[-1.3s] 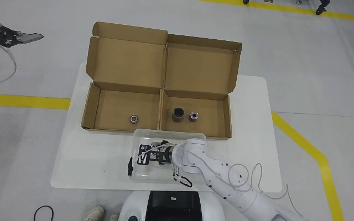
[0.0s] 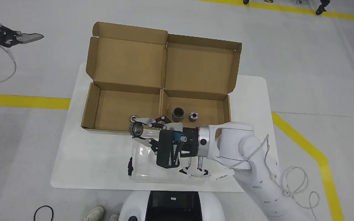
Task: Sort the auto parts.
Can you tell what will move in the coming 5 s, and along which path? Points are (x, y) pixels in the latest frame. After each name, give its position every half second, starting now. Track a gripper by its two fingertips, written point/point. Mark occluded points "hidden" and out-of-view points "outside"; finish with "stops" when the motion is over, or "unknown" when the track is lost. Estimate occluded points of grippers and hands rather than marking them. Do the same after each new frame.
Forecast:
metal bearing: (136, 129) (128, 138) (127, 138) (131, 132) (138, 128) hidden hidden hidden hidden hidden hidden
robot's right gripper: (133, 137)/(134, 129) (126, 147)/(126, 137) (125, 146)/(126, 136) (129, 139)/(130, 130) (140, 132)/(142, 126) (143, 129)/(145, 124) (137, 119)/(139, 115) (137, 115)/(139, 111) (140, 114)/(142, 110) (142, 115)/(144, 111) (141, 117)/(145, 110)

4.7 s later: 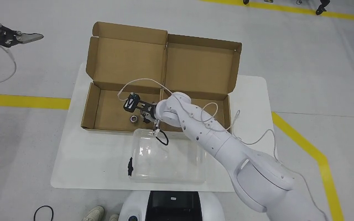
robot's right gripper: (142, 116)/(143, 112) (138, 118)/(144, 106) (122, 118)/(130, 99) (125, 130)/(135, 100) (143, 133)/(159, 99) (166, 133)/(187, 101) (185, 137)/(209, 109) (202, 141)/(228, 115) (218, 148)/(248, 126) (227, 154)/(260, 134) (228, 156)/(262, 135)

